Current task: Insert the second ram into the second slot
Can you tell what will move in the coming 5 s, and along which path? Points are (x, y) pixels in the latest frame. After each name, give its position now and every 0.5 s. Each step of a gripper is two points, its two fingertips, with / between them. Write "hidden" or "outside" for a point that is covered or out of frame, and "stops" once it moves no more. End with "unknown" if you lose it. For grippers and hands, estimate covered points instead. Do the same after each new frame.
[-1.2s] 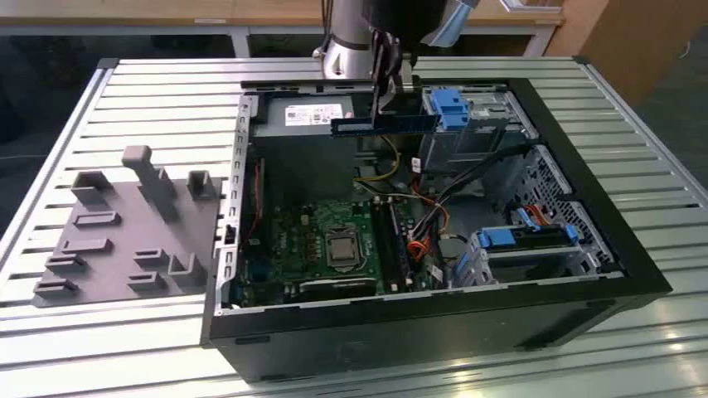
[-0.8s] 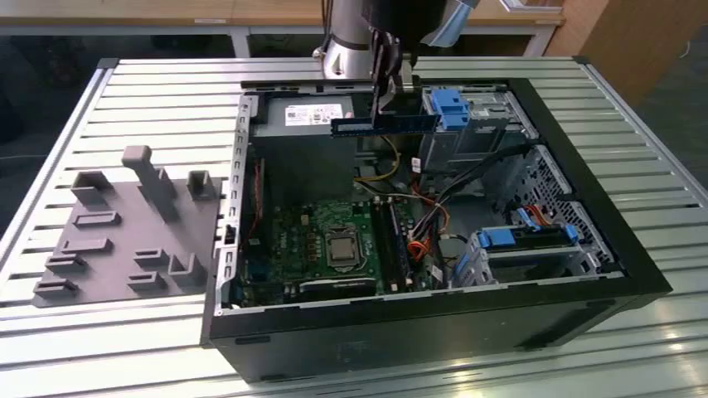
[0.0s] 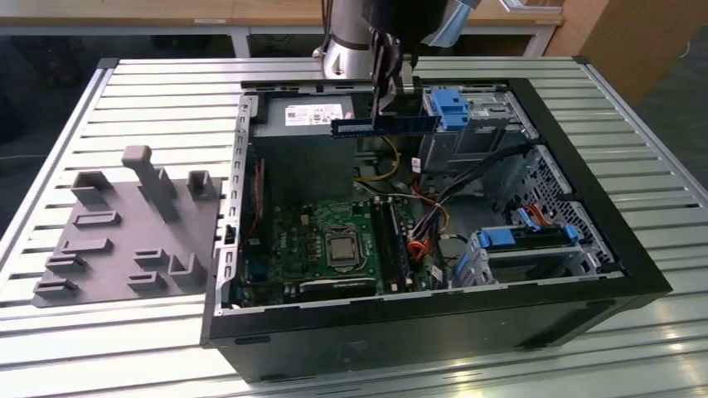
black robot gripper: (377, 126)/(378, 121) (378, 128)/(379, 122) (378, 129)/(379, 123) (378, 130)/(379, 125) (378, 132)/(380, 126) (379, 133)/(380, 128) (380, 135)/(381, 129) stops

